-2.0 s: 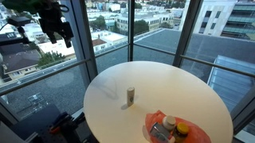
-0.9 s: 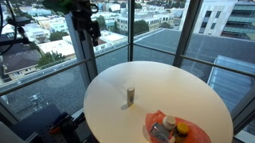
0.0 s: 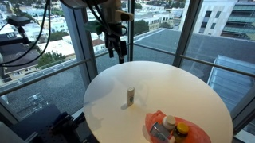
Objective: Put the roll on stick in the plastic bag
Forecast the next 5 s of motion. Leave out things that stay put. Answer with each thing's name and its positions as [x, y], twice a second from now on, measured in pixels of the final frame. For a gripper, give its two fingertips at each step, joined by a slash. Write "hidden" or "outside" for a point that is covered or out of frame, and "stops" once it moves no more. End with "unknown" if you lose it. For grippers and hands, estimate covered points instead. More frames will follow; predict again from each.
white roll-on stick: [131, 97] [131, 97] [131, 97] [131, 97] [131, 97] [131, 97] [134, 94] [143, 90] [160, 90] [174, 97] [187, 108]
gripper: [121, 64]/[112, 58] [122, 64]/[113, 58] [126, 74]/[119, 67] [133, 87]/[126, 78] [136, 91]/[129, 82] [134, 93]/[129, 87] [133, 93]/[130, 90] [143, 87]/[141, 84] [160, 88]/[158, 84] [175, 94]/[173, 88] [189, 106]/[187, 98]

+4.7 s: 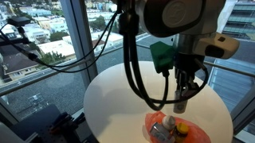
white roll-on stick: [180, 101] [192, 114] [195, 125] [193, 129] [188, 129] [181, 125] [179, 124] [178, 128] [177, 129] stops
orange plastic bag: [177, 132] [177, 132] [177, 132] [176, 132] [176, 132] [173, 129] [172, 127] stops
white-capped bottle: [169, 123] [169, 123] [168, 123] [168, 123] [168, 121] [166, 117] [164, 116] stops
yellow-capped bottle: [180, 132] [180, 132] [180, 132] [180, 131] [179, 129] [177, 123] [175, 121] stops
silver can: [160, 132] [160, 132] [160, 132] [160, 132] [160, 131] [158, 127] [156, 125] stops
gripper: [182, 99]/[179, 92] [194, 113]/[192, 104] [199, 125]/[197, 115] [196, 131]/[194, 121] [191, 130]/[189, 122] [184, 126]/[182, 118] [181, 127]/[178, 119] [180, 129]/[178, 122] [180, 131]/[177, 121] [181, 129]/[174, 109] [171, 113]/[163, 97]

